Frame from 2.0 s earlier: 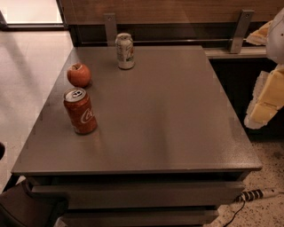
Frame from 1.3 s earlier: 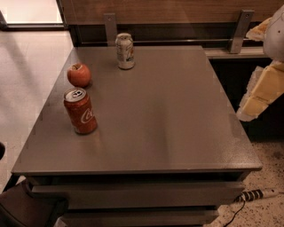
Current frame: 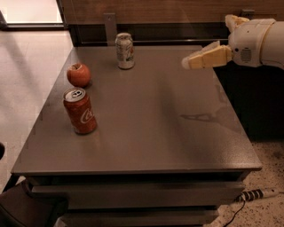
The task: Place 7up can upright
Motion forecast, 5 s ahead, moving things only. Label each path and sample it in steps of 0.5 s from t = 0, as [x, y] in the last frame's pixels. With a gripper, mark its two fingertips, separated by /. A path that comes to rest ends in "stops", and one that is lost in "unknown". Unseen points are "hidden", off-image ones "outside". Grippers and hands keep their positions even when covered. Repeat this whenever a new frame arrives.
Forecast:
robot gripper: [185, 63]/[228, 18] [181, 49]/[227, 5] [173, 42]/[217, 2] [162, 41]/[198, 5] [144, 41]/[174, 10] [130, 48]/[159, 20] [118, 53]/[146, 29] [114, 56]/[142, 34] [111, 59]/[138, 39] [112, 54]/[129, 42] [112, 51]/[125, 42]

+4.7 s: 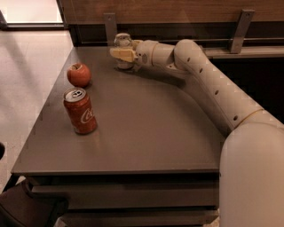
white and green 7up can: [124, 51] [123, 50] [123, 49] [127, 44] [136, 34] [140, 27] [141, 21] [141, 15] [141, 15] [141, 15] [143, 18]
robot gripper: [112, 52]/[126, 43] [112, 51]/[125, 42] [112, 50]/[124, 41] [116, 44]/[127, 35] [124, 34]/[135, 25] [128, 27]/[139, 17] [128, 25]/[140, 9] [129, 20]/[141, 1] [129, 20]/[141, 1] [129, 23]/[139, 1] [132, 29]/[139, 3]

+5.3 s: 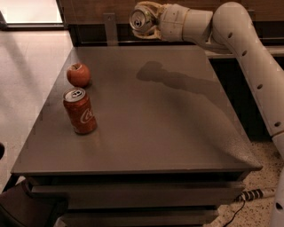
white and green 7up can: [144, 20] [143, 22] [142, 24] [144, 30] [146, 34] [143, 32] [142, 34] [143, 34] [144, 33] [144, 33] [142, 39]
robot gripper: [134, 33]/[139, 5] [134, 35]/[135, 8] [134, 37]/[133, 11] [137, 43]/[132, 20] [140, 46]/[134, 26] [140, 44]/[130, 27] [140, 43]/[129, 30] [141, 41]/[130, 32] [143, 39]/[131, 35] [143, 37]/[131, 37] [142, 41]/[130, 45]

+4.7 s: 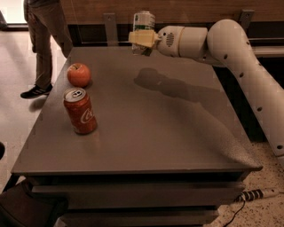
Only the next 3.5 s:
white and green 7up can: [143, 33] [141, 42] [140, 49] [140, 59] [140, 66] [139, 66] [138, 67] [137, 68]
robot gripper: [142, 37]/[130, 38] [142, 43]/[129, 48] [142, 48]/[130, 57] [142, 56]/[130, 68] [143, 62]/[130, 73] [142, 62]/[129, 73] [143, 63]/[127, 75] [145, 64]/[125, 77]

